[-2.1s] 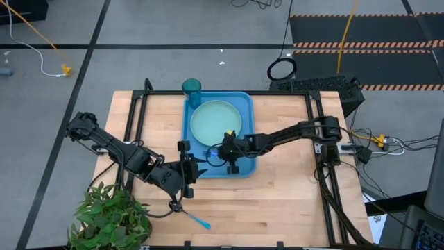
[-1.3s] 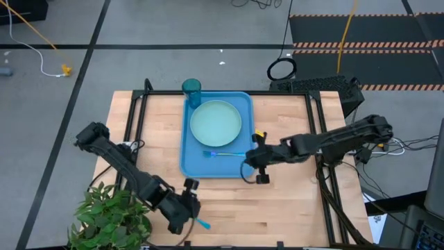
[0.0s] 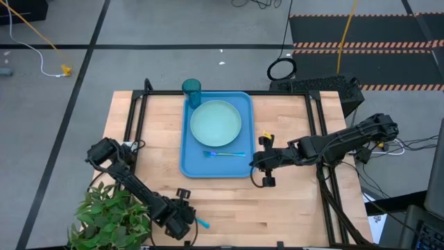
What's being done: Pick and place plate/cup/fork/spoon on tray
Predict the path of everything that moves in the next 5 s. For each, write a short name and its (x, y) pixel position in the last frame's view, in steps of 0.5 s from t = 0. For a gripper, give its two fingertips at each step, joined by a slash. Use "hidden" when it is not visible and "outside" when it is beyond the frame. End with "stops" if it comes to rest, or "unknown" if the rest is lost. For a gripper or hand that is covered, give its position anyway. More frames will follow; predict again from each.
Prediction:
spoon with turquoise handle: (190, 215) (193, 213) (205, 192) (221, 170) (226, 165) stops
robot's left gripper: (188, 209)/(186, 215) (190, 212)/(189, 213) (202, 194)/(202, 194) (219, 167)/(219, 167) (227, 166)/(227, 166) (225, 164)/(225, 165) (223, 163)/(223, 164) (224, 161)/(224, 163) (224, 149)/(224, 151) (224, 141)/(224, 143) (224, 140)/(225, 142)
robot's right gripper: (249, 163)/(249, 163) (249, 163)/(249, 163) (249, 163)/(249, 163) (254, 157)/(254, 157) (259, 156)/(259, 156) (259, 156)/(259, 156) (259, 156)/(259, 156) (259, 156)/(259, 156) (259, 157)/(259, 157) (267, 154)/(267, 154) (265, 148)/(265, 148)

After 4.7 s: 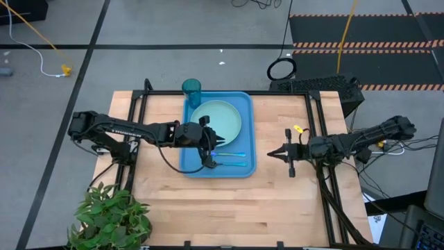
robot's left gripper: (224, 140)/(224, 142) (224, 142)/(224, 144) (223, 143)/(223, 145) (217, 145)/(217, 147) (208, 146)/(209, 148) (209, 149)/(209, 151) (209, 150)/(209, 152) (209, 151)/(209, 153) (208, 151)/(208, 153) (200, 154)/(200, 156) (190, 149)/(190, 151)
robot's right gripper: (268, 154)/(268, 154) (266, 142)/(266, 142) (267, 149)/(267, 149) (269, 158)/(269, 158) (272, 165)/(272, 165) (274, 165)/(274, 165) (281, 163)/(281, 163) (282, 161)/(282, 161) stops

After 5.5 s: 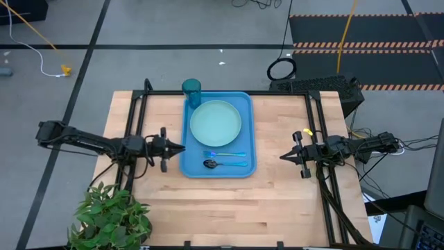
robot's left gripper: (185, 148)/(185, 150) (181, 146)/(181, 148) (176, 142)/(176, 144) stops

